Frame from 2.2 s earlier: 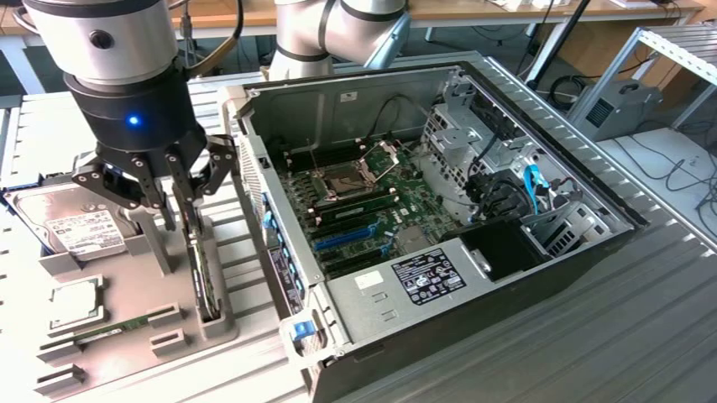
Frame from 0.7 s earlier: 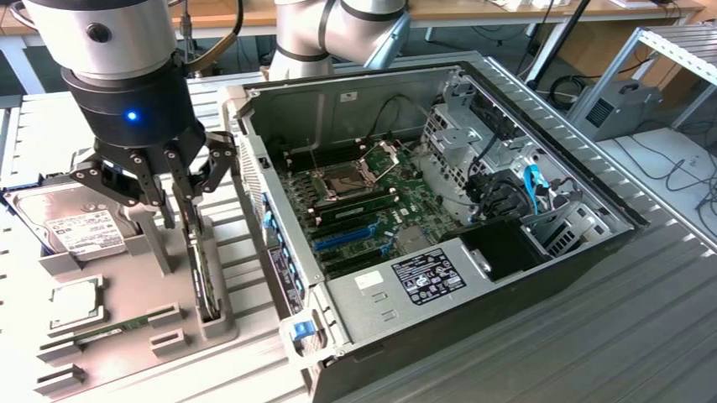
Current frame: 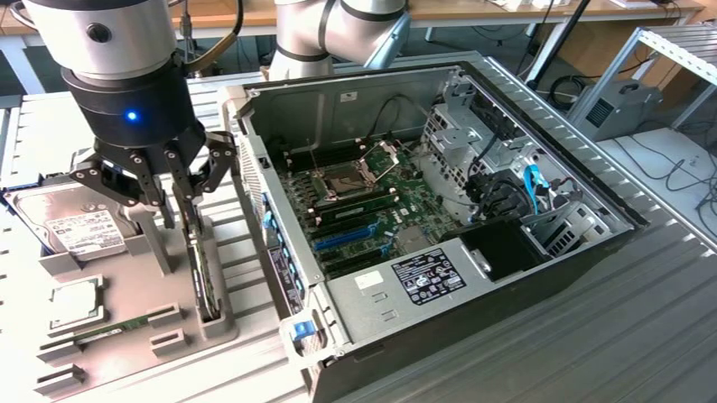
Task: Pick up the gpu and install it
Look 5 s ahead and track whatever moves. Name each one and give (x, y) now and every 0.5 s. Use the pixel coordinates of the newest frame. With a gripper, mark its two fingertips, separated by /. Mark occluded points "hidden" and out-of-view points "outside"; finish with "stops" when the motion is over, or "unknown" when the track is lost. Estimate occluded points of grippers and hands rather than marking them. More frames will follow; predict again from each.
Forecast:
gripper: (194, 218)/(175, 222) (198, 217)/(170, 223) (201, 221)/(169, 228) (203, 227)/(171, 233) (204, 232)/(173, 239) (206, 237)/(175, 243) (208, 243)/(178, 250) (209, 247)/(180, 254) (210, 253)/(182, 260) (212, 257)/(183, 263) (213, 260)/(185, 267)

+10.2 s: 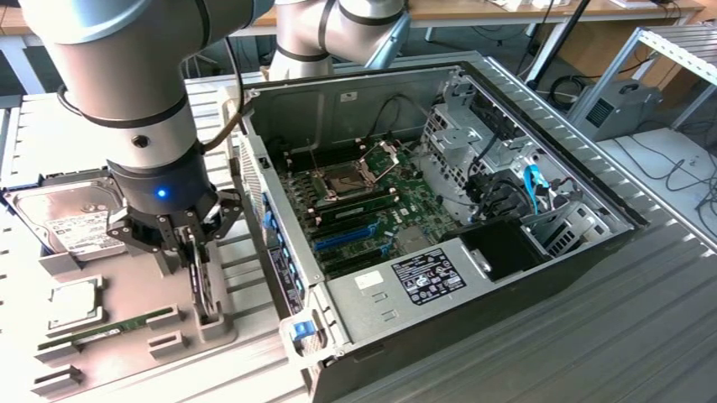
graphics card: (197, 265) (197, 265) (197, 264) (196, 263) (196, 262) (195, 261) (194, 260) (193, 257) (191, 251) (189, 245) (187, 240)
gripper: (205, 257)/(191, 261) (205, 256)/(190, 260) (204, 255)/(190, 259) (204, 254)/(189, 257) (203, 252)/(189, 256) (203, 251)/(188, 255) (203, 250)/(188, 253) (202, 249)/(187, 252) (201, 244)/(186, 248) (196, 230)/(181, 234) (193, 221)/(177, 224)

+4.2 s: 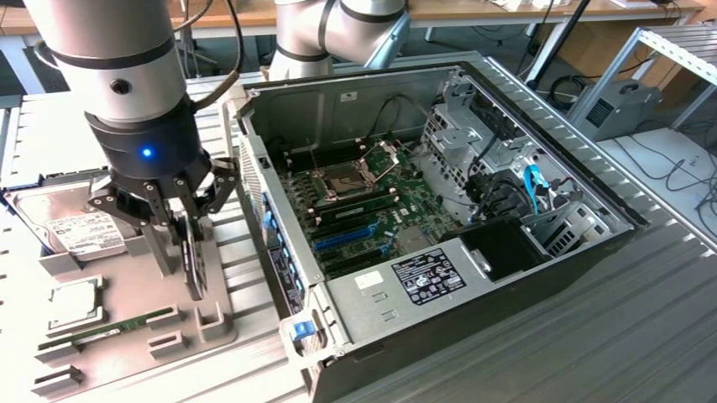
graphics card: (190, 249) (189, 243) (187, 238) (185, 233) (184, 231) (184, 230) (184, 228) stops
gripper: (199, 240)/(184, 243) (195, 226)/(179, 230) (193, 219)/(176, 223) (192, 217)/(176, 221) (192, 216)/(175, 219) (191, 214)/(175, 218) (191, 213)/(174, 216) stops

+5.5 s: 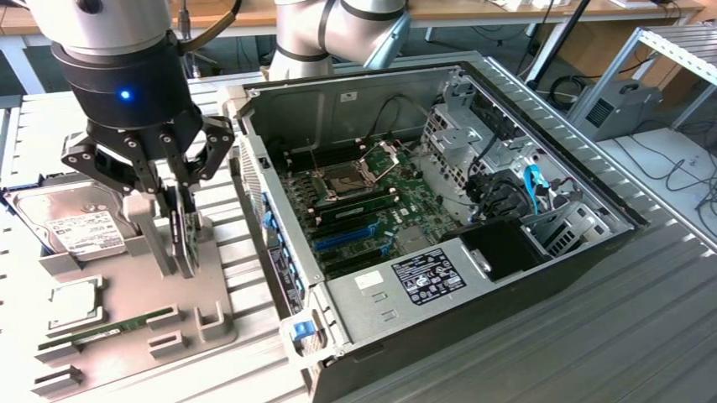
graphics card: (181, 223) (181, 221) (181, 220) (180, 218) (179, 216) (179, 215) (179, 213) (178, 212) stops
gripper: (189, 207)/(172, 211) (189, 206)/(171, 209) (188, 204)/(171, 208) (188, 203)/(170, 206) (187, 201)/(170, 205) (187, 200)/(169, 203) (186, 198)/(168, 201) (186, 196)/(168, 200) stops

